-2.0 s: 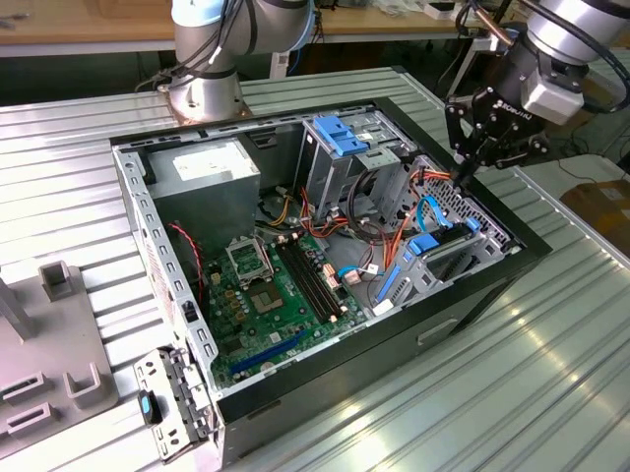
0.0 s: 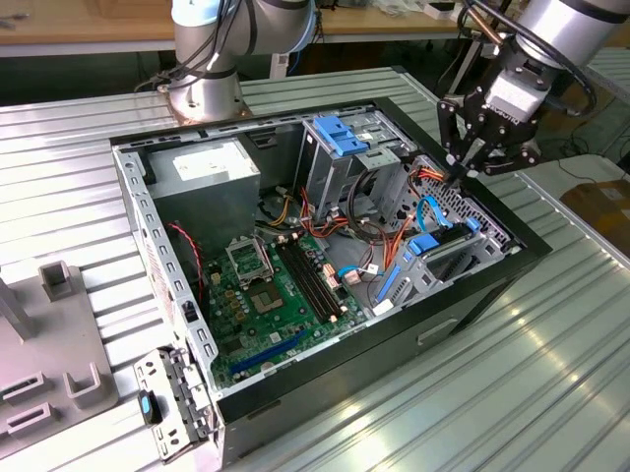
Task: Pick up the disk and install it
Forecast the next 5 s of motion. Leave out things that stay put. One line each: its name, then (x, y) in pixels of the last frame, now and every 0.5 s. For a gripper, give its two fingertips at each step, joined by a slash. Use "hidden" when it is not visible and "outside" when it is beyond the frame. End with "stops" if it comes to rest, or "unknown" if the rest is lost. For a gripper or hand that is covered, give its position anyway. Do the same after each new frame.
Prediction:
black SATA power connector: (449, 182) (449, 183) (449, 184) (450, 185) (450, 186) (453, 192) (455, 199) (455, 205) (456, 214) (456, 219) (456, 221)
gripper: (451, 178)/(455, 181) (452, 178)/(456, 181) (453, 178)/(457, 181) (453, 178)/(457, 181) (453, 181)/(457, 184) (457, 185)/(461, 189) (459, 194)/(463, 198) (460, 201)/(464, 205) (462, 211)/(466, 215) stops

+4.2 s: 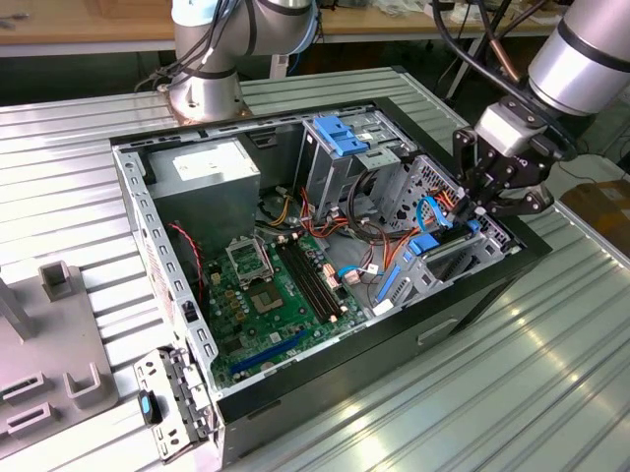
gripper: (462, 211)/(466, 215) (461, 212)/(465, 216) (459, 215)/(463, 219) (458, 218)/(462, 222) (458, 217)/(462, 220) (458, 216)/(462, 220) (458, 216)/(461, 220) (457, 217)/(461, 221) (456, 218)/(460, 222) stops

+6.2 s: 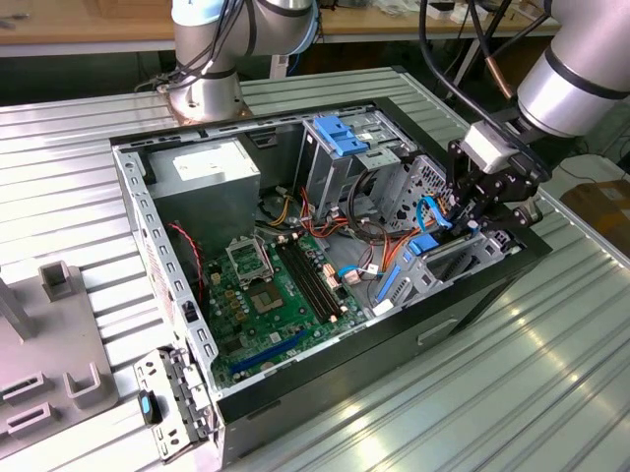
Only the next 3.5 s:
gripper: (453, 220)/(460, 229) (447, 210)/(469, 236) (451, 204)/(474, 230) (461, 189)/(485, 216) (465, 182)/(490, 209) (461, 180)/(486, 206) (458, 178)/(483, 204) (455, 178)/(480, 204)

